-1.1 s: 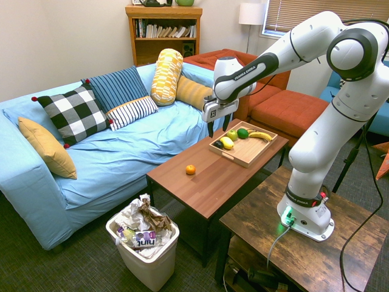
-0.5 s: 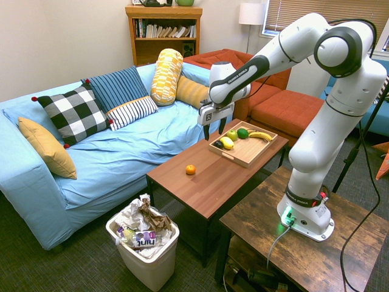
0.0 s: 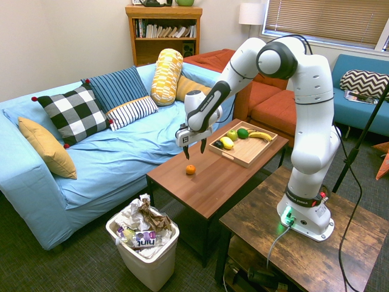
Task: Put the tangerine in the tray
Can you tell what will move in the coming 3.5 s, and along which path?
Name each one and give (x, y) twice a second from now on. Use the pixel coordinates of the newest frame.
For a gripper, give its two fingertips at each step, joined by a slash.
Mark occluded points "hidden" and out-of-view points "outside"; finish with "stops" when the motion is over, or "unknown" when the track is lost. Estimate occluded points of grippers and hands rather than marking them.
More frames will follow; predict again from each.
orange tangerine: (190, 170) (190, 170) (190, 170) (190, 169) (191, 163) (210, 141) (241, 139) (248, 147)
robot gripper: (188, 159)/(202, 153) (184, 169)/(198, 162) (183, 173)/(197, 167) (182, 174)/(195, 168) (186, 166)/(194, 161) (205, 144)/(213, 139) (236, 142)/(244, 138) (244, 149)/(251, 145)

